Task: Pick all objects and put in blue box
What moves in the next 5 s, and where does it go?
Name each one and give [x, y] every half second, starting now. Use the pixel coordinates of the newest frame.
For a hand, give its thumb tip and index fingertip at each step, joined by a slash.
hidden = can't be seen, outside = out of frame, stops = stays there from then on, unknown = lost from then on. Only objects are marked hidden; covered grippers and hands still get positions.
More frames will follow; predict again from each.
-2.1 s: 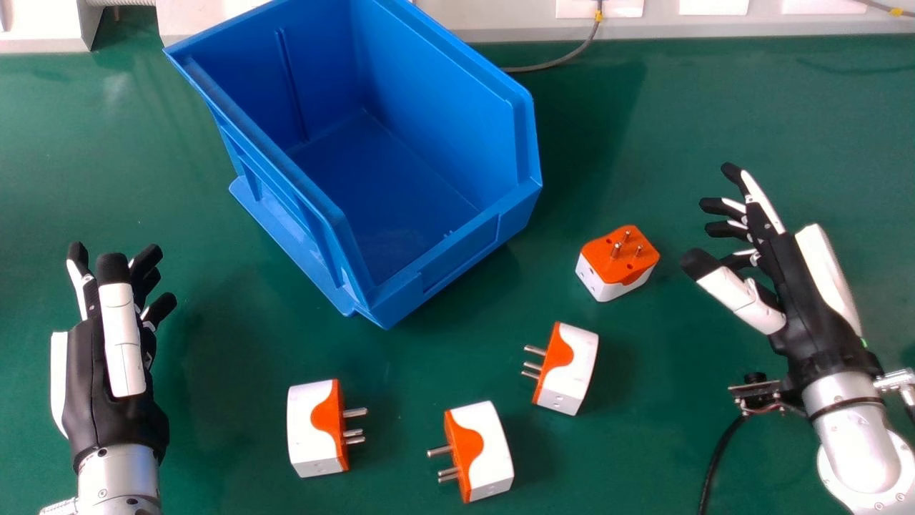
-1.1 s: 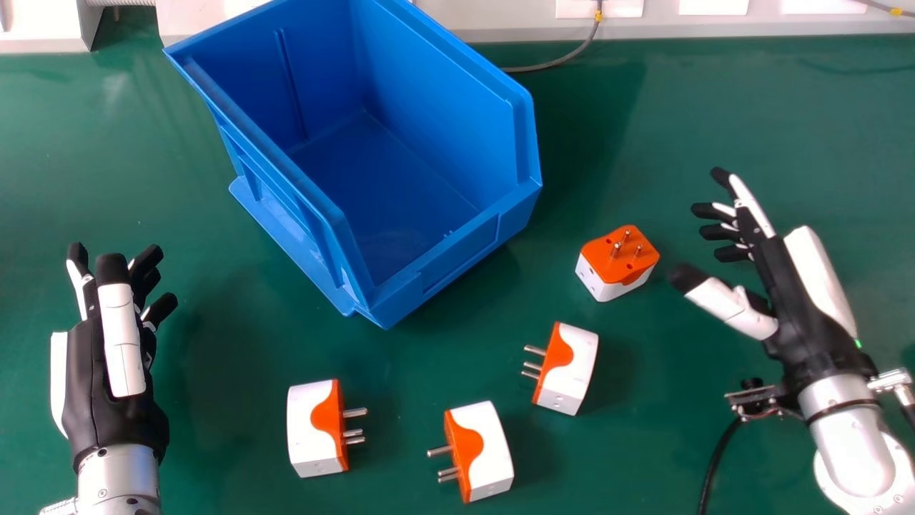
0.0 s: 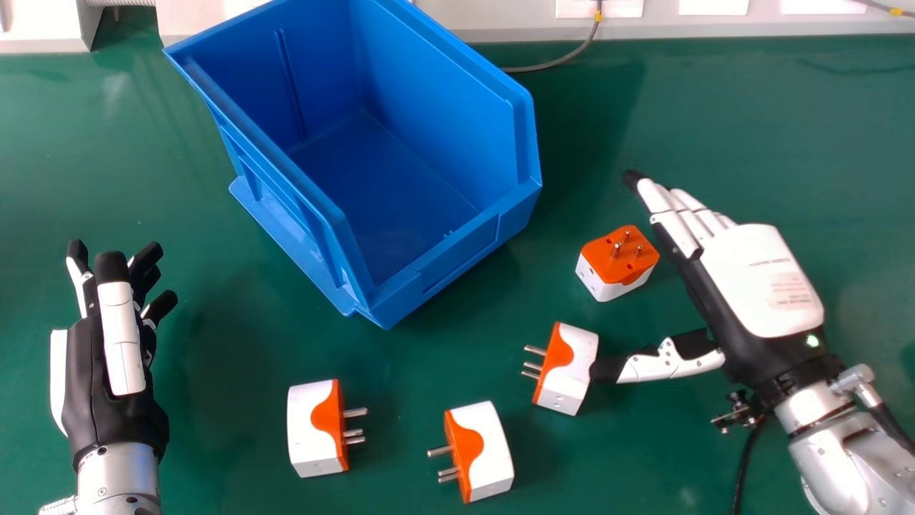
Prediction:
white and orange plug adapter: [565, 368] [565, 368] [568, 369] [573, 371] [579, 373] [585, 374] [590, 376] [586, 363] [588, 369] [580, 366] [578, 333]
white and orange plug adapter: [478, 451] [478, 451] [481, 450] [486, 449] [491, 448] [496, 449] [500, 449] [493, 449] [489, 451] stops
white and orange plug adapter: [618, 263] [618, 263] [621, 266] [626, 269] [632, 273] [640, 274] [648, 276] [636, 272] [633, 272] [623, 267] [623, 267]
right robot hand: [595, 370]/[628, 177] [571, 434]/[558, 242] [552, 456]/[526, 275] [536, 450]/[518, 287] [532, 443]/[517, 297] [547, 436]/[526, 301] [562, 429]/[535, 306] [583, 418]/[568, 320] [580, 422]/[573, 326] [570, 419]/[566, 323] [562, 386]/[565, 289]

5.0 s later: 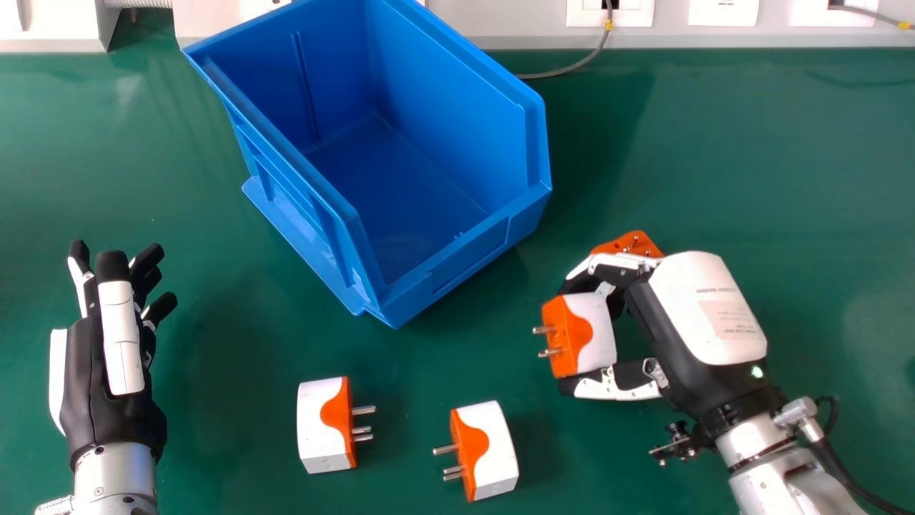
white and orange plug adapter: [578, 333] [578, 318] [576, 289] [552, 240] [494, 162] [447, 101] [442, 114] [435, 127] [416, 139] [356, 149] [296, 160]
left robot hand: [113, 256]/[79, 243] [114, 255]/[79, 242] [139, 240]/[99, 235] [157, 226]/[116, 225] [168, 213]/[126, 213] [176, 201]/[135, 203] [178, 199]/[137, 200] [181, 197]/[139, 197] stops
right robot hand: [562, 386]/[565, 289] [558, 368]/[563, 273] [552, 336]/[563, 244] [528, 288]/[539, 194] [476, 216]/[479, 113] [435, 160]/[429, 52] [438, 171]/[421, 68] [438, 182]/[410, 84] [426, 193]/[387, 97] [432, 197]/[396, 49] [439, 202]/[405, 0]

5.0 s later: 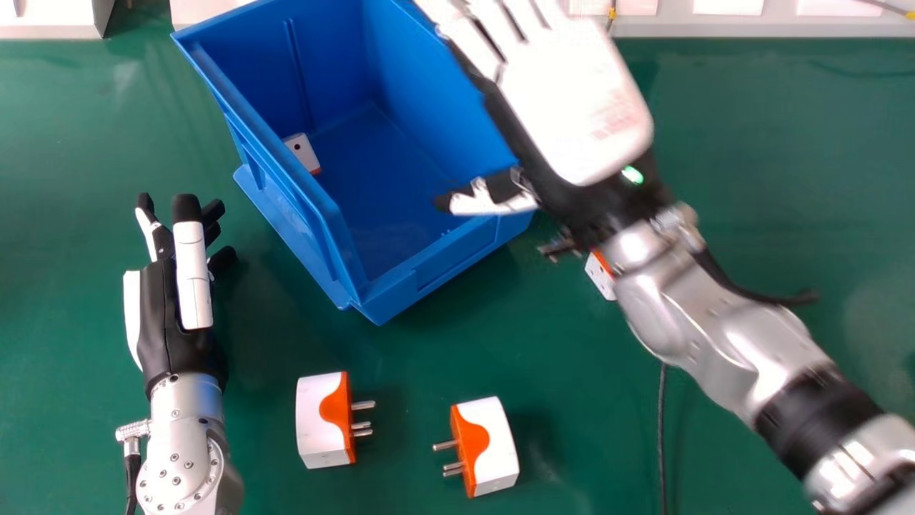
white and orange plug adapter: [483, 448] [483, 448] [480, 449] [481, 449] [482, 449] [483, 449] [483, 451] [486, 450] [487, 449] [487, 454] [498, 466]
left robot hand: [186, 199]/[144, 196] [180, 206]/[137, 202] [167, 206]/[124, 200] [163, 209]/[119, 201] [158, 211]/[113, 202] [154, 213]/[109, 203] [153, 215]/[109, 205] stops
right robot hand: [439, 202]/[405, 0] [483, 338]/[552, 34] [550, 514]/[449, 283] [547, 514]/[438, 326] [543, 514]/[426, 368] [539, 514]/[417, 402] [532, 514]/[413, 405] [525, 514]/[414, 402] [521, 514]/[421, 396] [521, 514]/[447, 392] [512, 514]/[461, 425]

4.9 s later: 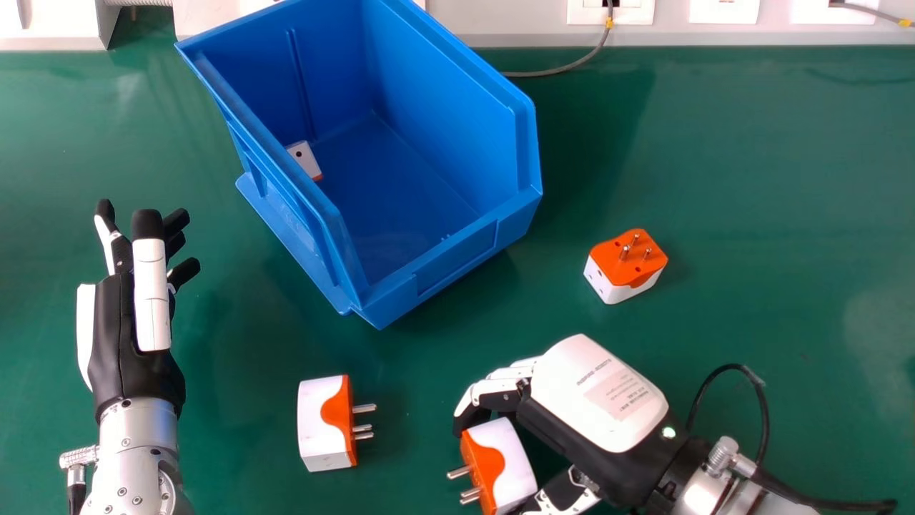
white and orange plug adapter: [297, 166] [297, 166] [296, 166] [296, 166] [293, 166] [294, 162] [295, 161] [295, 159] [295, 159] [292, 155] [290, 149]
white and orange plug adapter: [497, 466] [500, 449] [497, 391] [497, 376] [509, 333] [470, 151] [439, 117] [410, 120] [401, 114] [377, 134] [364, 180]
left robot hand: [146, 213]/[104, 202] [147, 215]/[104, 205] [147, 215]/[104, 205] [147, 217]/[104, 207] [163, 216]/[120, 209] [170, 209]/[125, 206] [175, 203]/[129, 201] [180, 197]/[134, 195] stops
right robot hand: [512, 514]/[460, 426] [508, 502]/[465, 407] [489, 448]/[471, 343] [486, 432]/[477, 327] [495, 386]/[490, 279] [459, 210]/[449, 92] [438, 175]/[415, 63] [421, 176]/[383, 73] [417, 167]/[372, 68] [423, 161]/[371, 33] [436, 162]/[397, 0]

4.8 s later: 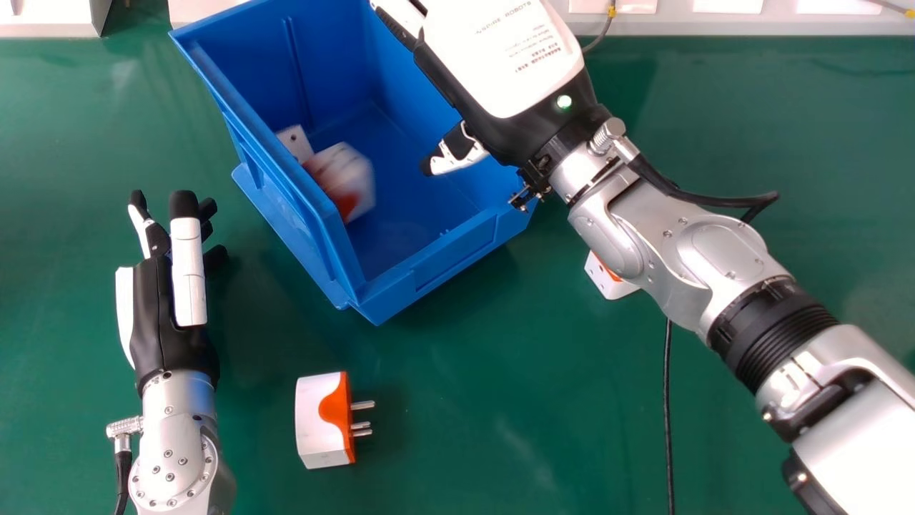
white and orange plug adapter: [339, 183] [402, 176] stops
white and orange plug adapter: [625, 262] [625, 262] [624, 262] [624, 262] [630, 263] [635, 263] [623, 268] [612, 301] [618, 311] stops
left robot hand: [183, 195]/[137, 193] [187, 196]/[140, 193] [180, 202]/[134, 196] [173, 208]/[127, 199] [161, 212]/[116, 201] [153, 213]/[110, 202] stops
right robot hand: [426, 167]/[365, 0] [450, 153]/[446, 0] [510, 231]/[570, 26] [522, 309]/[584, 118] [524, 337]/[569, 187] [535, 336]/[576, 204] [540, 339]/[561, 219] [540, 339]/[547, 256] [548, 331]/[552, 264] [556, 312]/[562, 246] [563, 290]/[573, 226]

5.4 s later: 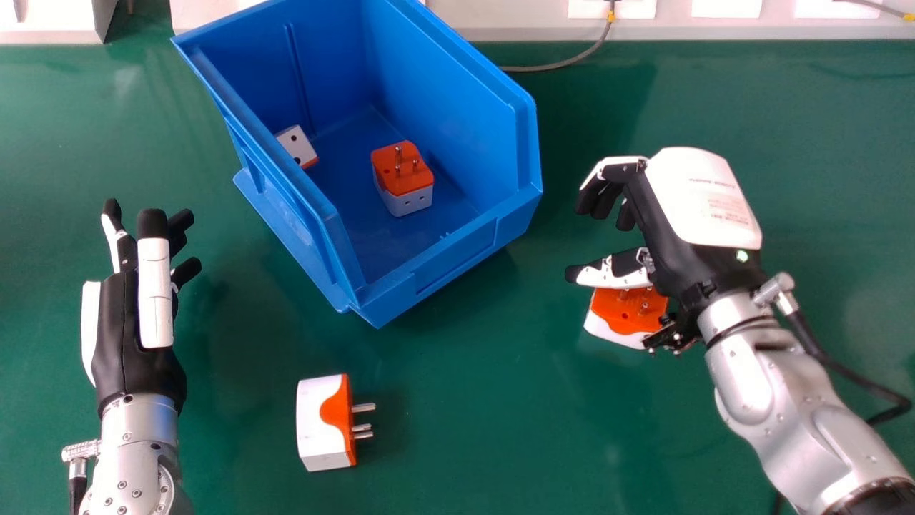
white and orange plug adapter: [292, 152] [292, 152] [292, 152] [289, 154] [283, 159] [276, 160] stops
white and orange plug adapter: [402, 179] [402, 179] [402, 179] [399, 181] [391, 184] [385, 185] stops
white and orange plug adapter: [625, 310] [625, 310] [625, 310] [621, 311] [611, 310] [607, 309] [603, 313] [601, 315] [601, 296] [590, 269] [578, 272]
left robot hand: [152, 213]/[112, 202] [150, 218]/[112, 206] [143, 223]/[107, 211] [139, 229]/[103, 217] [132, 238]/[96, 226] [130, 244]/[96, 230] [132, 245]/[99, 230] [139, 238]/[104, 224] [144, 227]/[106, 214] [142, 222]/[103, 208] [142, 222]/[103, 207]
right robot hand: [569, 273]/[582, 209] [605, 349]/[607, 243] [605, 384]/[611, 215] [604, 391]/[607, 220] [598, 397]/[585, 237] [591, 384]/[574, 253] [586, 373]/[576, 273] [583, 365]/[578, 282] [575, 337]/[578, 261] [562, 288]/[575, 217] [553, 267]/[572, 199]

